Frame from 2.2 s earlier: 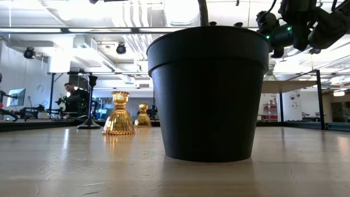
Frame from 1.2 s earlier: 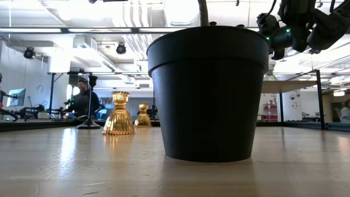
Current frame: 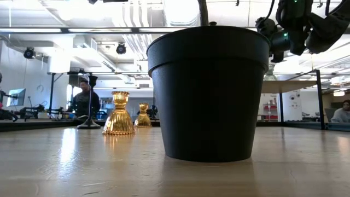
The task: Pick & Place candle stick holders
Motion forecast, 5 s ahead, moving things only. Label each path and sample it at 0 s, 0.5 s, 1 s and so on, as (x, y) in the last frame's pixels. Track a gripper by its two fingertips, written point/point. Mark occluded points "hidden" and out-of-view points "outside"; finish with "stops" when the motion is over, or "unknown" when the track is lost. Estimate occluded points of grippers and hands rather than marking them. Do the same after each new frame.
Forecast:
robot's left gripper: outside outside outside outside outside outside outside (127, 2)/outside (127, 6)/(133, 1) (117, 29)/(122, 25) (86, 60)/(95, 59)
robot's right gripper: (240, 55)/(240, 55) (240, 55)/(240, 55) (239, 55)/(239, 55) (238, 54)/(238, 54) (238, 55)/(238, 55) (237, 56)/(239, 56) (237, 53)/(241, 54) (245, 42)/(251, 44) (253, 20)/(256, 24) outside outside

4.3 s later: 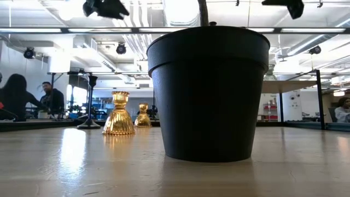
black candlestick holder: (90, 102) (90, 102) (90, 102) (90, 102) (90, 102) (90, 102) (90, 102) (90, 102) (99, 84) (114, 54) (127, 5)
robot's left gripper: (123, 18)/(128, 14) (98, 46)/(105, 44) (74, 82)/(85, 81) (78, 105)/(88, 104) (88, 94)/(96, 92) (81, 90)/(90, 90) (84, 92)/(92, 91) (88, 95)/(96, 94) (92, 95)/(93, 95) (116, 57)/(116, 57) outside
robot's right gripper: outside/(261, 4) outside outside outside outside outside outside outside outside outside outside

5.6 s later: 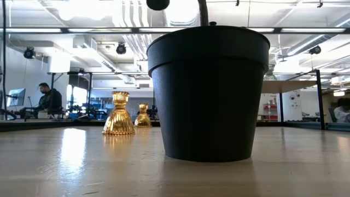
black candlestick holder: (158, 1) hidden hidden hidden hidden hidden (287, 26) (294, 39) (288, 30) (288, 16) (269, 3)
robot's left gripper: outside outside outside outside outside outside outside (130, 7)/(137, 3) (132, 10)/(139, 6) (132, 10)/(139, 6) (132, 7)/(139, 3)
robot's right gripper: outside outside outside outside outside outside (281, 20)/(282, 20) (290, 37)/(290, 37) (282, 28)/(282, 28) (285, 12)/(285, 12) outside

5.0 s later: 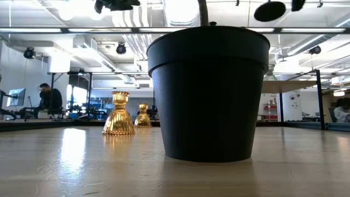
black candlestick holder: (270, 2) (257, 15) (261, 31) (268, 45) (272, 53) (272, 57) stops
robot's right gripper: outside (249, 11)/(249, 11) (256, 31)/(256, 31) (264, 45)/(264, 45) (268, 51)/(268, 51) (267, 58)/(268, 58) (267, 60)/(267, 60) (266, 60)/(268, 61) (265, 60)/(269, 61) (263, 58)/(270, 58) (273, 62)/(282, 62)

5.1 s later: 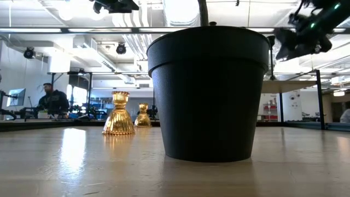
robot's left gripper: (131, 11)/(138, 8) (127, 15)/(134, 13) (127, 62)/(132, 60) (136, 92)/(136, 94) (143, 96)/(143, 98) (135, 98)/(138, 97) (133, 106)/(137, 105) (140, 114)/(145, 114) (145, 110)/(150, 110) (147, 112)/(152, 111) (147, 111)/(153, 110)
robot's right gripper: (277, 59)/(286, 60) (290, 30)/(294, 36) outside/(292, 2) outside outside/(281, 4) outside/(284, 1) outside/(281, 1) outside/(281, 2) stops

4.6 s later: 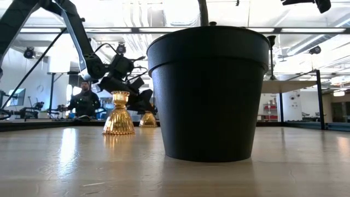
gold ribbed candlestick holder: (148, 115) (147, 115) (149, 111) (150, 83) (159, 46) hidden hidden hidden hidden hidden hidden
robot's left gripper: (147, 111)/(153, 110) (147, 111)/(153, 110) (150, 106)/(154, 105) (151, 78)/(154, 76) (156, 37)/(159, 33) (179, 30)/(180, 26) (196, 39)/(197, 34) (203, 53)/(204, 50) (203, 60)/(204, 57) (202, 66)/(204, 63) (201, 68)/(203, 66)
robot's right gripper: (280, 1)/(282, 4) (280, 1)/(282, 5) (281, 1)/(282, 4) outside outside outside stops

